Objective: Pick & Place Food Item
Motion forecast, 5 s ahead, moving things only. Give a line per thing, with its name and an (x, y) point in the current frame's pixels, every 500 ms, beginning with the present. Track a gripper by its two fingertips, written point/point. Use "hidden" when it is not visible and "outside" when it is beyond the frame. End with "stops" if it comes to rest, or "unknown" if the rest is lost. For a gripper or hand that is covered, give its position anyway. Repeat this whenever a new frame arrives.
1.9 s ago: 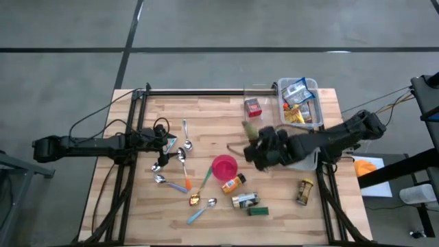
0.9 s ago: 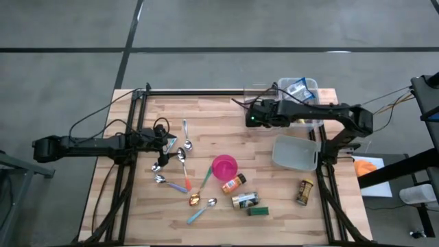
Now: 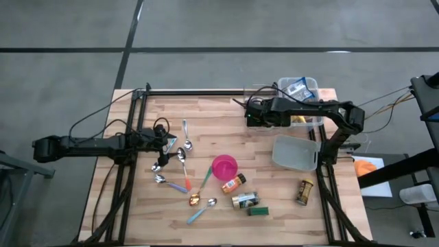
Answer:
robot's right gripper: (261, 122)/(270, 122) (260, 122)/(271, 122) (247, 119)/(257, 115) (241, 149)/(246, 137) (233, 186)/(230, 173) (238, 190)/(235, 178) stops

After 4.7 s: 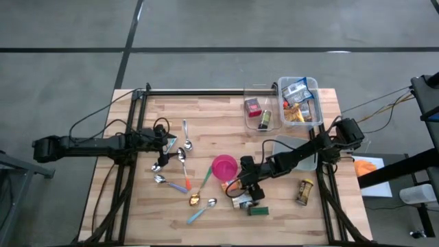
orange spice jar: (233, 184) (233, 184) (233, 185) (234, 185) (234, 185) (235, 183) (239, 169) (246, 139) (255, 118) (259, 106) (254, 108)
robot's right gripper: (240, 189)/(237, 178) (239, 189)/(236, 178) (239, 188)/(237, 179) (239, 188)/(237, 179) (239, 188)/(237, 179) (241, 188)/(238, 178) (244, 176)/(244, 167) (249, 147)/(254, 139) (256, 122)/(263, 119) (256, 115)/(264, 114) (252, 116)/(260, 115)

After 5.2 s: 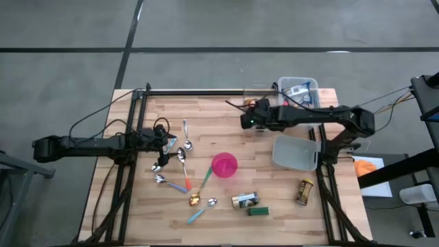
orange spice jar: (252, 109) (250, 114) (250, 118) (250, 119) hidden hidden hidden (250, 119) stops
robot's right gripper: (251, 116)/(260, 114) (252, 118)/(261, 116) (251, 122)/(260, 121) (248, 122)/(261, 120) (244, 119)/(257, 116) (236, 135)/(247, 125) (239, 171)/(245, 156) (242, 191)/(243, 175) (240, 202)/(239, 186) (239, 211)/(237, 195) (238, 214)/(236, 199)

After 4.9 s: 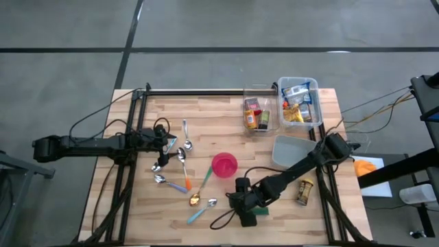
silver-capped spice jar: hidden hidden hidden hidden hidden hidden hidden hidden (248, 138) (258, 116) (264, 104)
robot's right gripper: (237, 214)/(235, 199) (237, 206)/(235, 191) (236, 189)/(236, 175) (234, 185)/(235, 171) (235, 185)/(238, 171) (235, 184)/(238, 172) (236, 184)/(238, 173) (235, 181)/(237, 169) (237, 147)/(245, 137) (250, 105)/(261, 100) (254, 93)/(266, 90)

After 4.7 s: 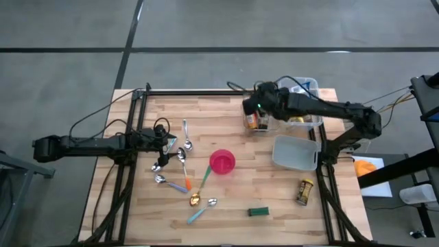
robot's right gripper: (252, 97)/(264, 94) (256, 91)/(268, 90) (256, 96)/(267, 94) (255, 96)/(268, 94) (253, 95)/(266, 94) (251, 93)/(264, 91) (247, 105)/(260, 99) (247, 144)/(256, 130) (247, 189)/(250, 172) (250, 216)/(251, 198) (251, 219)/(252, 202)

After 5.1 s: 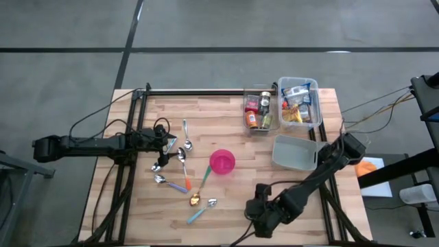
robot's right gripper: (252, 220)/(252, 203) (252, 219)/(253, 202) (251, 216)/(252, 200) (251, 209)/(252, 200) (251, 207)/(251, 201) (251, 207)/(251, 201) (251, 206)/(251, 200) (248, 199)/(249, 193) (244, 161)/(248, 156) (252, 116)/(257, 113) (254, 105)/(259, 104)

